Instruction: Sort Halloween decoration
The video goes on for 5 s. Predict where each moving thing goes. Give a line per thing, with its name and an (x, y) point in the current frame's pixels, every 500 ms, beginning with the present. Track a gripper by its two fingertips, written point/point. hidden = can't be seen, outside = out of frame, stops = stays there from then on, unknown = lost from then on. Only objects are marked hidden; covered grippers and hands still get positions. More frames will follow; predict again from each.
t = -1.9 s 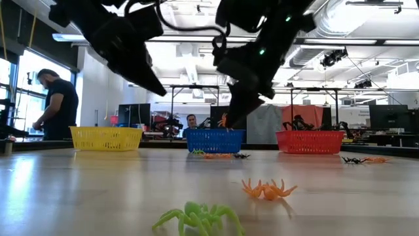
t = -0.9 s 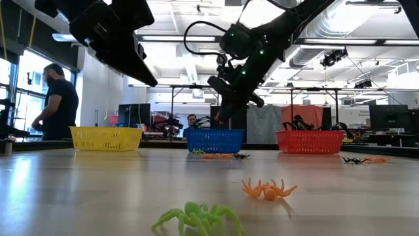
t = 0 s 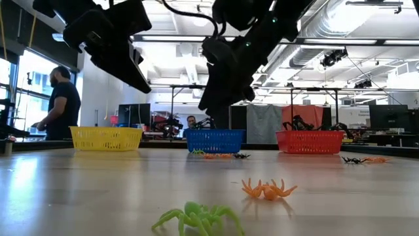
orange toy spider: (211, 156) (212, 156) (213, 156) (218, 156) (218, 141) (218, 126) (220, 125) (222, 123) (224, 124) hidden hidden
robot's right gripper: (201, 110)/(207, 115) (205, 138)/(212, 139) (205, 160)/(212, 161) (212, 165)/(214, 165) (214, 159)/(214, 159) (205, 103)/(205, 103) (216, 100)/(216, 100) (220, 110)/(220, 110) (220, 126)/(220, 126) (216, 125)/(220, 127) (209, 106)/(215, 111)

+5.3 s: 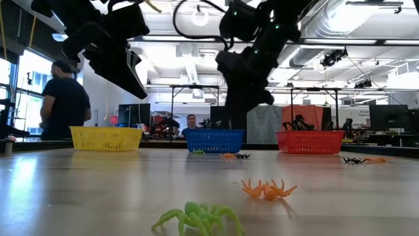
black toy spider: (242, 156) (242, 156) (242, 156) (242, 156) (243, 156) (243, 156) (244, 156) (244, 156) (242, 152) (241, 146) (230, 121)
robot's left gripper: (145, 96)/(145, 96) (146, 95)/(146, 95) (144, 96)/(144, 96) (143, 98)/(143, 98) (143, 98)/(143, 98) (142, 98)/(142, 98) (139, 100)/(139, 100) stops
robot's right gripper: (226, 118)/(232, 122) (223, 114)/(230, 117) (226, 151)/(233, 151) (224, 162)/(230, 162) (227, 160)/(227, 160) (219, 127)/(219, 127) (218, 131)/(221, 132) (219, 142)/(228, 147) (226, 165)/(233, 167) (236, 168)/(237, 168) (216, 114)/(216, 114)

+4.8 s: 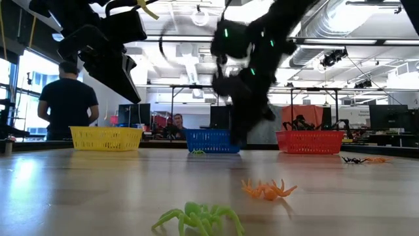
black toy spider: (240, 143) (215, 87) (237, 155) stops
robot's left gripper: (138, 101)/(138, 101) (138, 101)/(138, 101) (136, 102)/(136, 102) (137, 102)/(137, 102) (137, 102)/(137, 102) (133, 106)/(133, 106) (143, 99)/(143, 99) (167, 104)/(167, 104) (185, 133)/(188, 135) (184, 140)/(191, 143) (186, 139)/(193, 141)
robot's right gripper: (229, 142)/(230, 143) (206, 87)/(206, 87) (211, 91)/(211, 91) (221, 114)/(221, 114) (217, 116)/(221, 117) (205, 111)/(211, 115) (203, 107)/(208, 110) (254, 80)/(259, 81) (266, 68)/(271, 69) (284, 68)/(288, 69) (282, 68)/(286, 68)

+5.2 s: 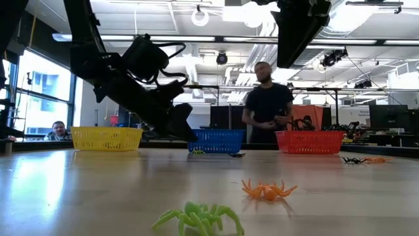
green toy spider: (198, 152) hidden hidden (211, 151) (213, 148) (222, 125) (225, 80) (227, 67) (227, 67) (226, 68) (241, 78)
robot's left gripper: (189, 139)/(196, 139) (195, 151)/(202, 152) (194, 156)/(202, 158) (199, 162)/(199, 162) (205, 153)/(205, 153) (217, 125)/(217, 125) (218, 74)/(218, 74) (219, 70)/(219, 70) (220, 68)/(220, 68) (220, 68)/(220, 68) (219, 67)/(220, 64)
robot's right gripper: (282, 68)/(286, 68) (282, 68)/(286, 68) (282, 68)/(286, 68) (282, 68)/(286, 69) (282, 68)/(287, 69) (277, 66)/(281, 66) (261, 76)/(260, 70) (243, 77)/(242, 71) (231, 72)/(231, 67) (224, 70)/(224, 70) (227, 75)/(227, 75)

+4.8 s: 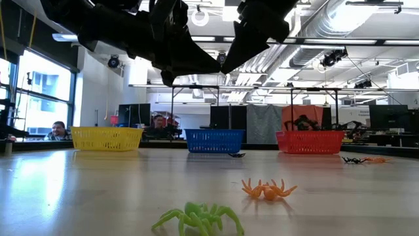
black toy spider: (237, 155) (237, 155) (237, 155) (237, 155) (237, 155) (237, 155) (237, 155) (237, 155) (237, 155) (225, 131) (207, 94)
green toy spider: (225, 69) (271, 95) (292, 118) (291, 121) (294, 123) (298, 127) hidden hidden hidden hidden hidden
robot's left gripper: (219, 67)/(220, 66) (219, 68)/(220, 61) (214, 72)/(214, 64) (206, 82)/(205, 74) (205, 79)/(203, 71) (192, 89)/(190, 82) (146, 114)/(144, 112) (127, 114)/(124, 113) (106, 119)/(104, 119) (106, 118)/(104, 119) (124, 106)/(125, 108)
robot's right gripper: (224, 73)/(224, 73) (275, 96)/(275, 96) (294, 115)/(294, 115) (290, 120)/(290, 120) (292, 122)/(295, 120) (302, 115)/(307, 113) (234, 108)/(238, 110) (237, 142)/(241, 140) (235, 154)/(239, 153) (238, 165)/(241, 164) (241, 146)/(241, 146)

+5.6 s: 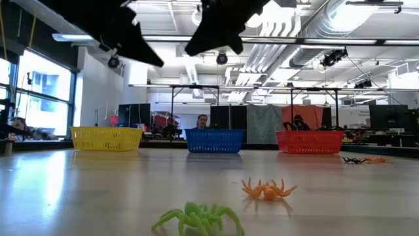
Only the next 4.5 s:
black toy spider: (187, 53) (185, 44) (182, 38) (176, 29) hidden hidden hidden hidden hidden hidden
robot's left gripper: (161, 62)/(163, 62) (176, 28)/(176, 26) (175, 30)/(176, 31) (175, 26)/(178, 27) (181, 21)/(184, 18) (182, 19)/(185, 15) (183, 17)/(184, 15) (183, 16)/(185, 13) (182, 17)/(184, 15) (183, 17)/(183, 17)
robot's right gripper: (189, 53)/(189, 53) (185, 43)/(185, 43) (185, 40)/(185, 40) (177, 28)/(177, 28) (170, 16)/(170, 16) (167, 11)/(167, 11) (167, 11)/(167, 11) (166, 7)/(166, 7) (163, 2)/(163, 2) (164, 4)/(164, 4)

